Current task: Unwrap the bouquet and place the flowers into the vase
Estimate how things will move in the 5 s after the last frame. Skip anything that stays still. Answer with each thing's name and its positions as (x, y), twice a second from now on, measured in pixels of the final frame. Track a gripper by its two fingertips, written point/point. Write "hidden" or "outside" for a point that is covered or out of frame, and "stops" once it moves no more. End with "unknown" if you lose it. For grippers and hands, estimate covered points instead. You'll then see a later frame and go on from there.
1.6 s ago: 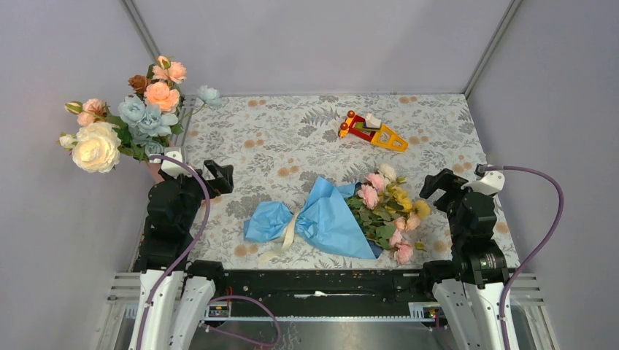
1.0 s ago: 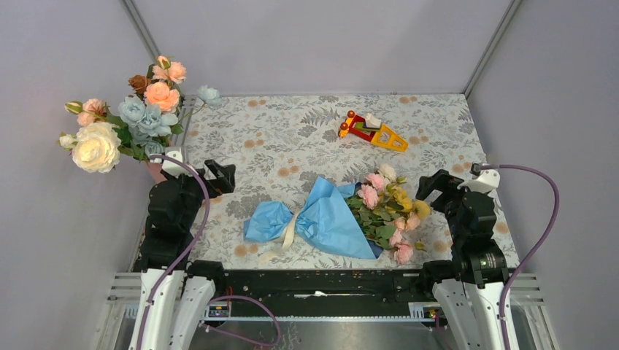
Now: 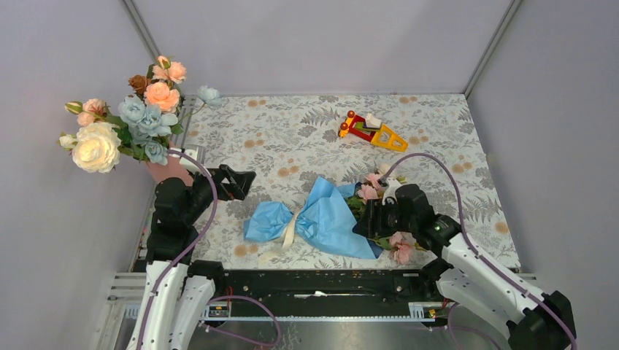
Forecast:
bouquet wrapped in blue paper: (343, 218) (344, 210) (345, 203) (345, 196) (345, 195) (345, 195) (345, 195) (351, 191) (364, 188) stops
cream ribbon: (287, 237) (288, 230) (289, 222) (289, 215) (288, 214) (288, 213) (288, 213) (298, 219) (323, 227) stops
robot's left gripper: (230, 169)/(254, 172) (234, 169)/(257, 172) (241, 171)/(259, 174) (251, 175)/(268, 180) (271, 185)/(287, 189) (266, 191)/(290, 188) (257, 189)/(279, 185) (268, 201)/(279, 199) (294, 223)/(304, 224) (284, 207)/(309, 208) (296, 195)/(319, 198)
robot's right gripper: (353, 230)/(365, 227) (351, 229)/(359, 227) (358, 217)/(358, 217) (354, 193)/(354, 193) (350, 191)/(365, 186) (355, 225)/(369, 226) (365, 220)/(376, 222) (373, 218)/(382, 221) (389, 204)/(397, 207) (391, 197)/(408, 202) (372, 215)/(388, 222)

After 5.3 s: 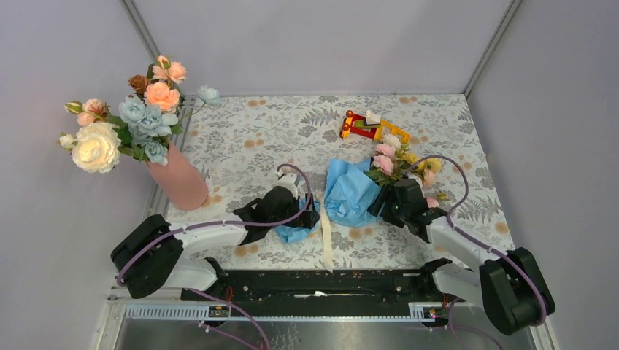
cream ribbon: (327, 231) (342, 228) (342, 228) (342, 228) (342, 228) (342, 228) (342, 228) (342, 228) (341, 227) stops
robot's left gripper: (296, 212)/(319, 216) (313, 227)/(334, 232) (302, 207)/(325, 211) (283, 215)/(306, 215) (276, 223)/(294, 222) (286, 226)/(300, 226) (293, 226)/(303, 226) (297, 224)/(300, 224) (298, 221)/(298, 221) (300, 205)/(300, 205) (301, 200)/(301, 200)
robot's right gripper: (369, 209)/(384, 216) (370, 194)/(387, 200) (371, 195)/(390, 201) (346, 226)/(360, 224) (338, 228)/(351, 227) (340, 228)/(352, 227) (342, 229)/(353, 228) (343, 228)/(354, 228) (347, 230)/(359, 229) (347, 233)/(361, 232) (355, 245)/(371, 244)

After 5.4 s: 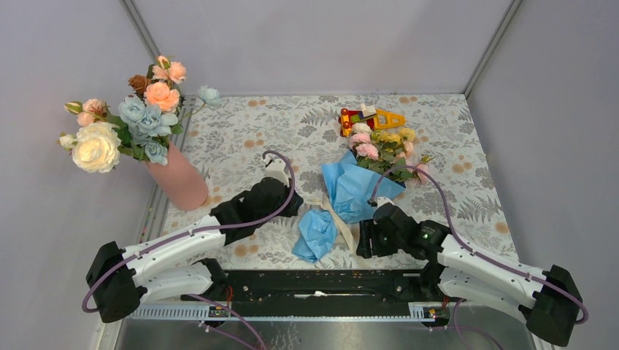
robot's left gripper: (302, 199)/(302, 199) (301, 198)/(302, 198) (301, 198)/(301, 198) (299, 198)/(299, 198) (298, 197)/(298, 197) (297, 197)/(297, 197) (297, 197)/(297, 197) (294, 193)/(294, 193) (288, 192)/(288, 191) (282, 190)/(282, 190) (278, 189)/(279, 189)
robot's right gripper: (357, 252)/(371, 249) (351, 251)/(365, 247) (355, 245)/(360, 244) (353, 241)/(357, 240) (350, 247)/(360, 243) (346, 248)/(357, 244) (357, 244)/(357, 244) (365, 236)/(365, 236) (372, 226)/(372, 226) (377, 224)/(377, 224) (381, 222)/(381, 222)

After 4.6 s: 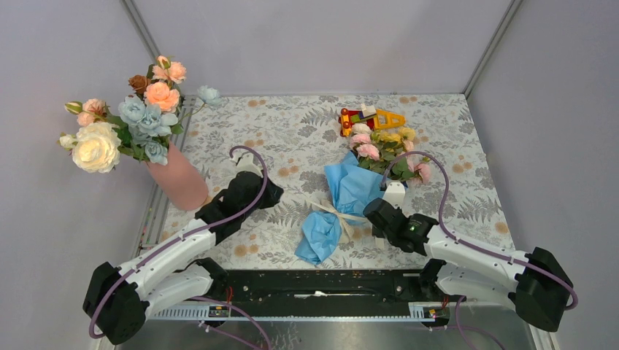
cream ribbon: (341, 219) (340, 217) (339, 216) (338, 215) (336, 214) (335, 214) (334, 213) (333, 212) stops
robot's left gripper: (281, 189)/(281, 189) (278, 189)/(278, 189) (274, 191)/(274, 190) (270, 188)/(271, 188) (264, 186)/(264, 186) (260, 187)/(260, 187) (255, 188)/(255, 188) (250, 191)/(250, 191) (241, 184)/(241, 184) (229, 179)/(229, 179) (218, 177)/(218, 177)
robot's right gripper: (378, 223)/(378, 223) (383, 222)/(383, 222) (388, 220)/(388, 220) (392, 219)/(392, 219) (398, 217)/(398, 217) (400, 217)/(400, 217) (403, 218)/(403, 218) (403, 218)/(403, 218) (404, 219)/(404, 219) (405, 218)/(405, 218) (410, 215)/(410, 215)

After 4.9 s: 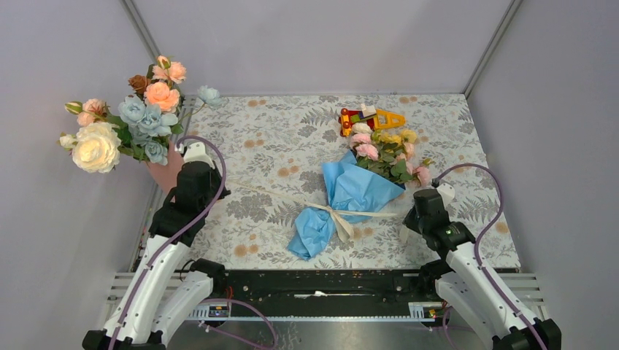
robot's left gripper: (221, 179)/(221, 179) (210, 175)/(210, 175) (202, 172)/(202, 172) (188, 166)/(188, 166) (182, 172)/(182, 172) (207, 182)/(235, 184) (275, 183)/(298, 195) (305, 194)/(323, 210) (314, 202)/(323, 211) (319, 207)/(321, 209) (314, 207)/(314, 207)
robot's right gripper: (409, 217)/(409, 217) (414, 213)/(414, 213) (418, 212)/(418, 212) (422, 213)/(422, 213) (425, 214)/(425, 214) (420, 211)/(420, 211) stops

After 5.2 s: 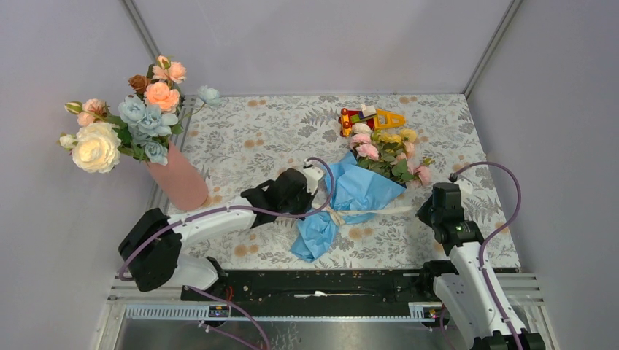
cream ribbon: (335, 214) (338, 211) (342, 210) (345, 210) (346, 209) (347, 213) (345, 219) stops
robot's left gripper: (310, 207)/(310, 207) (298, 197)/(299, 198) (278, 195)/(279, 195) (270, 193)/(270, 193) (262, 194)/(262, 194) (256, 191)/(256, 191) (255, 186)/(255, 186) (254, 188)/(277, 187) (284, 200)/(302, 201) (285, 210)/(300, 210) (286, 213)/(296, 213)
robot's right gripper: (423, 210)/(423, 210) (432, 206)/(432, 206) (443, 202)/(443, 202) (456, 199)/(456, 199) (471, 194)/(471, 194) (495, 190)/(495, 190) (521, 199)/(521, 199) (477, 180)/(503, 204) (395, 191)/(409, 195) (339, 215)/(349, 212) (317, 214)/(325, 210)

